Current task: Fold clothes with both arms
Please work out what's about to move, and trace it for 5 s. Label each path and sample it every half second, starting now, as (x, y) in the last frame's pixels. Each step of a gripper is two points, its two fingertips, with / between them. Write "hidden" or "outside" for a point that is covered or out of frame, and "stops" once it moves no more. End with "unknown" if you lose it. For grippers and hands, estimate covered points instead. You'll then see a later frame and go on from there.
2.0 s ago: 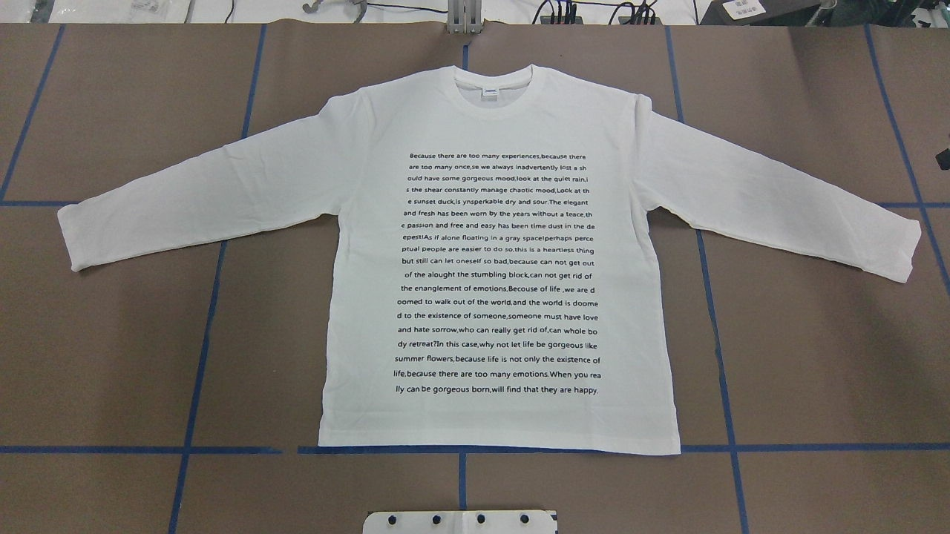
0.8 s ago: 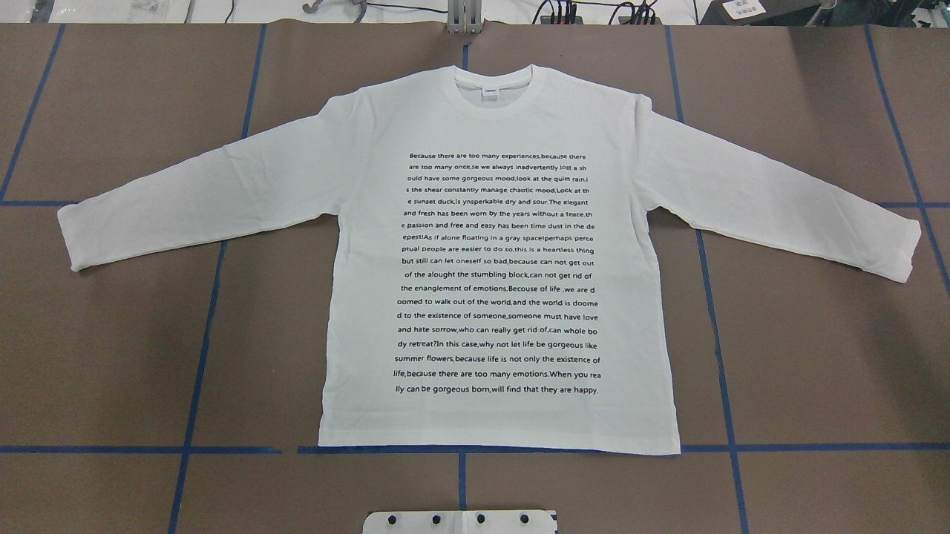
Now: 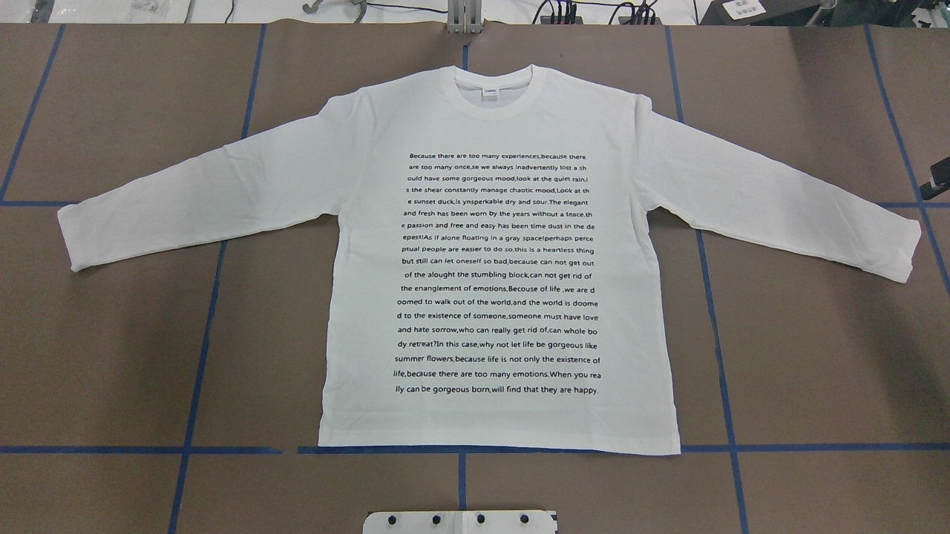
white long-sleeve printed shirt: (494, 252) (494, 252) (494, 252) (494, 252) (494, 252) (494, 251) (481, 251) (462, 252) (451, 256) stops
robot's right gripper: (920, 197)/outside (911, 211)/outside (898, 220)/(938, 226) (898, 229)/(935, 235) (912, 235)/(918, 236) (896, 217)/(896, 217) (806, 182)/(806, 182) (603, 156)/(603, 156) (416, 138)/(417, 138) (354, 177)/(354, 177) (356, 176)/(358, 178)

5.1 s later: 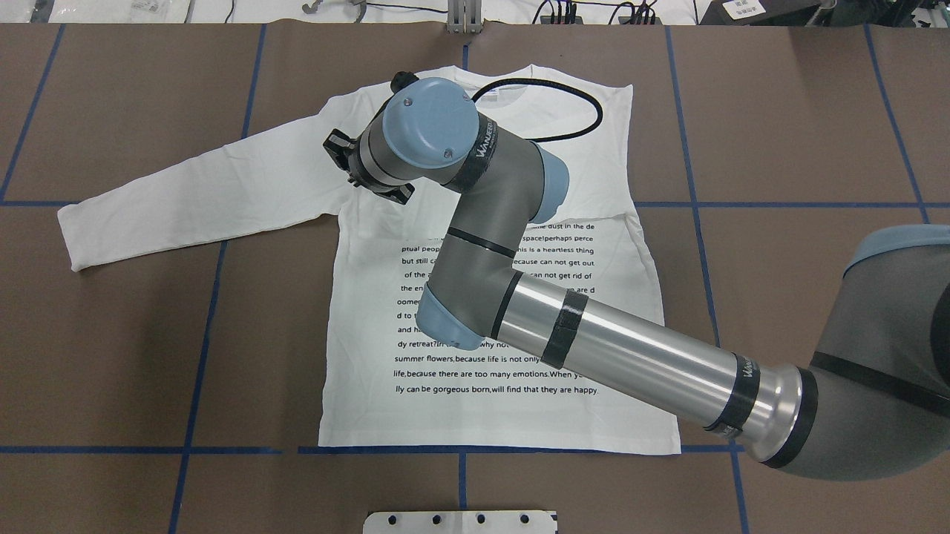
robot's left gripper: outside outside/(26, 183) (33, 217)/(73, 216) (51, 222)/(87, 223) (57, 225)/(88, 225) (69, 224)/(75, 224) (59, 214)/(81, 215) (51, 205)/(80, 207) (51, 208)/(79, 210) (51, 214)/(80, 215) (60, 217)/(84, 218)
robot's right gripper: (354, 174)/(361, 179) (330, 159)/(371, 191) (401, 143)/(444, 183) (441, 146)/(483, 186) (489, 137)/(528, 178) (506, 131)/(545, 173) (513, 125)/(551, 168) (519, 124)/(557, 167) stops

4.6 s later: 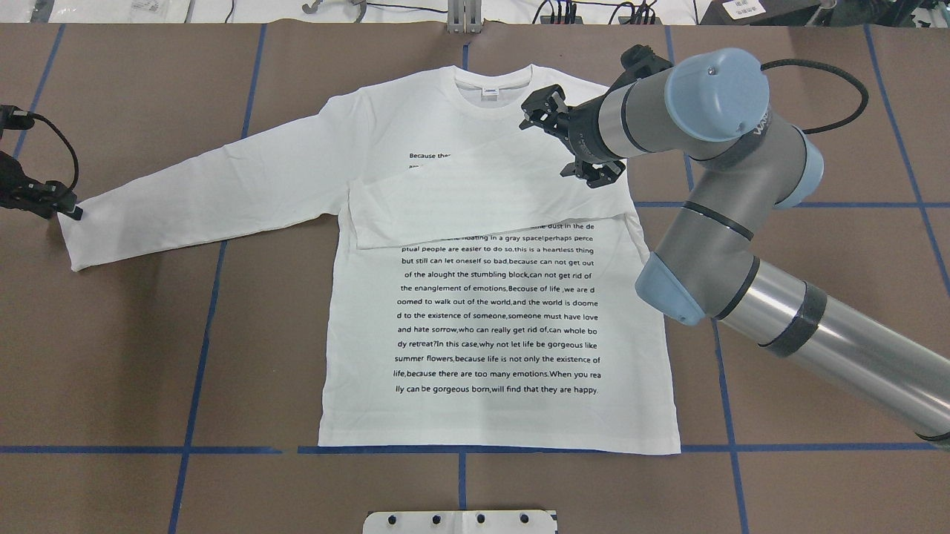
white long-sleeve printed shirt: (450, 257) (452, 257) (457, 257) (470, 258) (484, 263) (492, 266) stops
robot's left gripper: (53, 215)/(82, 217) (73, 219)/(83, 219) (105, 210)/(107, 210) (226, 177)/(227, 177) (426, 178)/(428, 178) (530, 168)/(532, 168) (565, 161)/(566, 160) (591, 170)/(592, 169) (614, 161)/(616, 160) (597, 157)/(630, 139) (525, 179)/(574, 150)
robot's right gripper: (525, 126)/(563, 169) (526, 125)/(564, 168) (547, 122)/(585, 166) (666, 92)/(704, 138) (756, 110)/(796, 149) (792, 135)/(831, 171) (794, 138)/(833, 174) (795, 140)/(834, 176) (796, 141)/(834, 177) (791, 143)/(829, 179) (743, 176)/(782, 212)

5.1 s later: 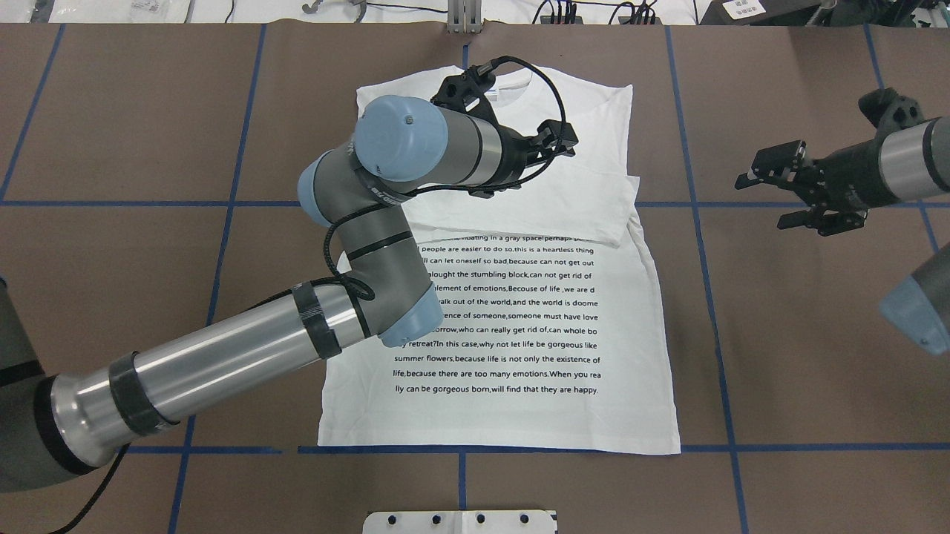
robot's left gripper: (517, 182)/(566, 153) (393, 203)/(437, 181) (324, 223)/(367, 203) (293, 251)/(338, 228) (292, 255)/(339, 231) (295, 258)/(342, 234) (294, 259)/(341, 235) (318, 348)/(362, 327) (319, 407)/(362, 390) (317, 440)/(357, 425) (321, 442)/(346, 432)
robot's right gripper: (737, 186)/(776, 222) (685, 283)/(727, 315) (647, 364)/(688, 398) (635, 416)/(673, 449) (643, 425)/(680, 456) (652, 431)/(680, 455) (665, 447)/(666, 448) stops

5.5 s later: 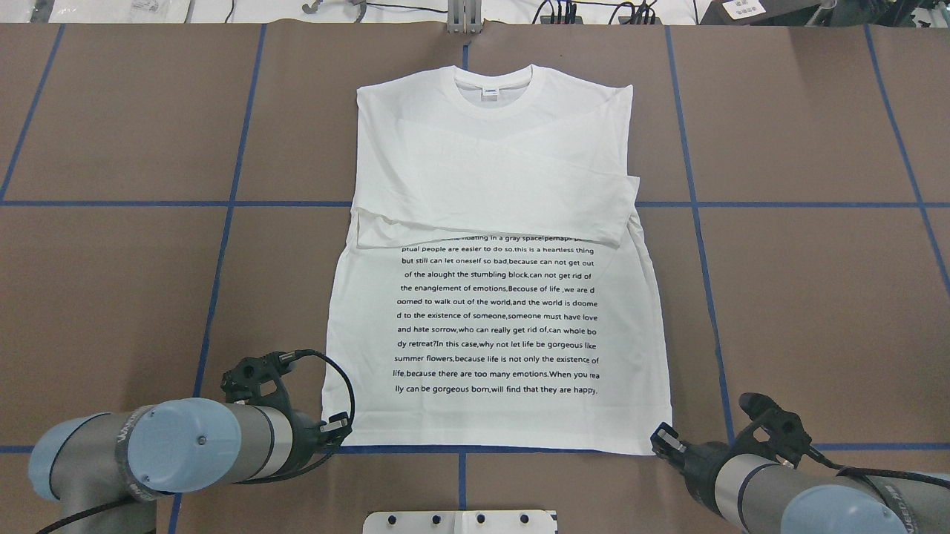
white long-sleeve printed shirt: (496, 268) (482, 293) (473, 311) (471, 314) (474, 286) (474, 257) (471, 226) (468, 201) (465, 188) (464, 173) (463, 168)
robot's left gripper: (333, 440)/(334, 440) (309, 475)/(310, 474) (303, 498)/(304, 498) (307, 492)/(308, 491) (318, 345)/(319, 345) (338, 199)/(339, 198) (336, 143)/(337, 142) (341, 137)/(342, 136) (337, 131)/(338, 131) (328, 103)/(329, 102) (314, 100)/(315, 99)
robot's right gripper: (657, 446)/(658, 447) (648, 457)/(649, 458) (635, 496)/(637, 497) (632, 488)/(634, 489) (667, 378)/(668, 379) (649, 247)/(650, 248) (638, 172)/(640, 172) (613, 148)/(614, 148) (612, 126)/(613, 126) (614, 97)/(615, 98) (605, 100)/(606, 101)

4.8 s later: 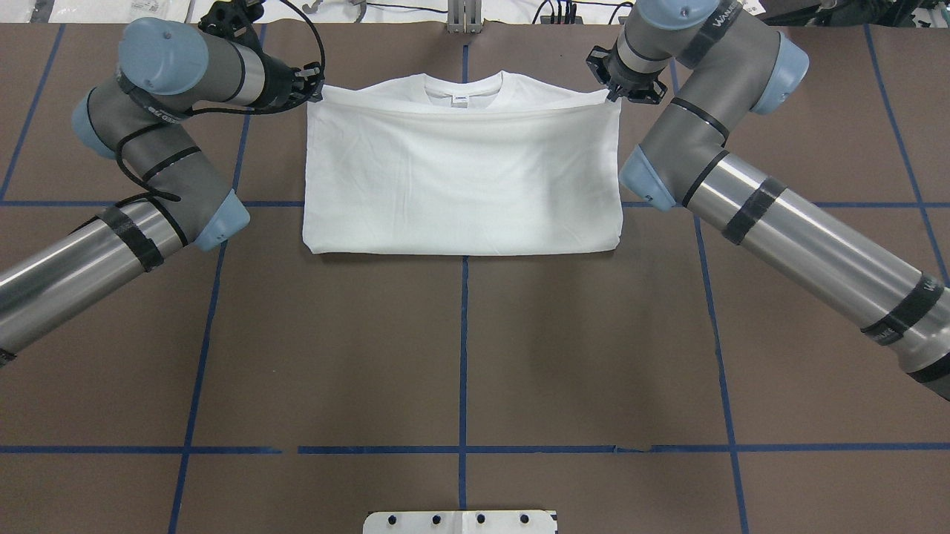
white long-sleeve printed shirt: (463, 168) (462, 168) (461, 168) (460, 168) (460, 168) (460, 168) (463, 170) (495, 199) (548, 293) (568, 340) (582, 378)
robot's left gripper: (319, 97)/(320, 96) (311, 104)/(314, 102) (311, 103)/(318, 100) (311, 101)/(322, 96) (310, 102)/(322, 97) (308, 103)/(320, 98) (308, 102)/(320, 97) (317, 111)/(330, 105) (331, 206)/(350, 192) (377, 334)/(405, 314) (397, 357)/(424, 339)
robot's right gripper: (612, 96)/(613, 97) (603, 105)/(605, 107) (593, 97)/(614, 110) (598, 151)/(627, 174) (598, 209)/(628, 235) (602, 230)/(617, 242) (606, 235)/(607, 236) (637, 316)/(638, 317) (645, 474)/(647, 475) outside outside

